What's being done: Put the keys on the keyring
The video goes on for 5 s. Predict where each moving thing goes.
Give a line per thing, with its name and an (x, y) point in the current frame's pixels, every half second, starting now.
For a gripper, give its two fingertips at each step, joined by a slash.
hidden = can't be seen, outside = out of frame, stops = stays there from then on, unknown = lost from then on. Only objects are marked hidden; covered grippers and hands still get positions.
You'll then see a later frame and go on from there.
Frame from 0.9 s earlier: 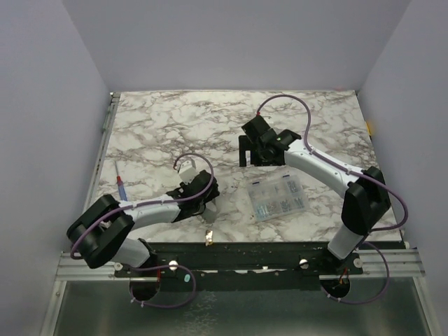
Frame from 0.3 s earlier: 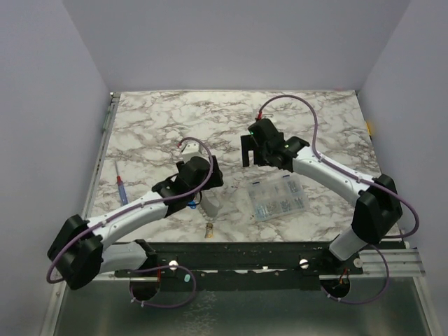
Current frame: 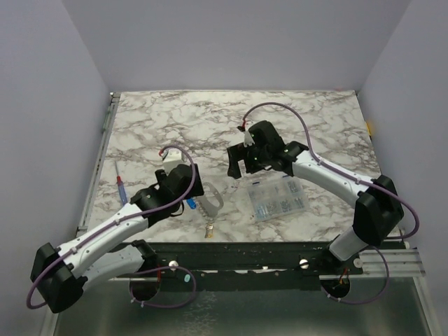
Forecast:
large flat metal keyring: (209, 199) (209, 199) (209, 199) (209, 199) (209, 199) (210, 199) (211, 199) (210, 198) (217, 193) (219, 199) (218, 206)
key with blue tag: (192, 204) hidden hidden hidden hidden hidden hidden hidden hidden hidden (225, 215)
robot's left gripper: (177, 185)/(199, 182) (182, 200)/(192, 198) (188, 207)/(195, 203) (192, 203)/(197, 198) (193, 203)/(197, 199) (196, 201)/(198, 199) (197, 198)/(197, 198) (198, 192)/(198, 192) (205, 184)/(205, 184) (217, 186)/(217, 186) (219, 191)/(219, 191)
robot's right gripper: (229, 173)/(249, 165) (218, 178)/(235, 170) (223, 184)/(242, 176) (225, 185)/(243, 177) (225, 186)/(243, 178) (225, 186)/(243, 178) (225, 186)/(243, 178) (225, 185)/(239, 171) (229, 196)/(235, 173) (229, 200)/(229, 172) (227, 199)/(225, 182)

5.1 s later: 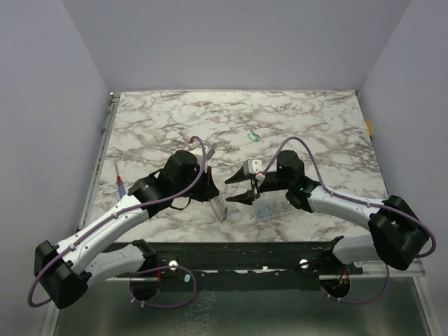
large flat metal keyring: (218, 207) (221, 207) (217, 204) (219, 194) (222, 186) (227, 189) (227, 191) (229, 200) (235, 216) stops
robot's left gripper: (219, 192)/(219, 192) (222, 193)/(222, 193) (219, 189)/(219, 189) (218, 179)/(218, 179) (221, 174)/(221, 174) (228, 180)/(228, 180) (230, 183)/(230, 183) (229, 182)/(229, 182) (226, 180)/(226, 180) (207, 176)/(225, 185) (195, 172)/(216, 181)
robot's right gripper: (226, 199)/(225, 183) (225, 200)/(223, 187) (228, 185)/(233, 167) (221, 179)/(233, 168) (218, 192)/(228, 176) (222, 193)/(224, 183) (224, 194)/(225, 186) (222, 196)/(225, 182) (224, 193)/(230, 180) (233, 179)/(247, 170) (235, 166)/(253, 161)

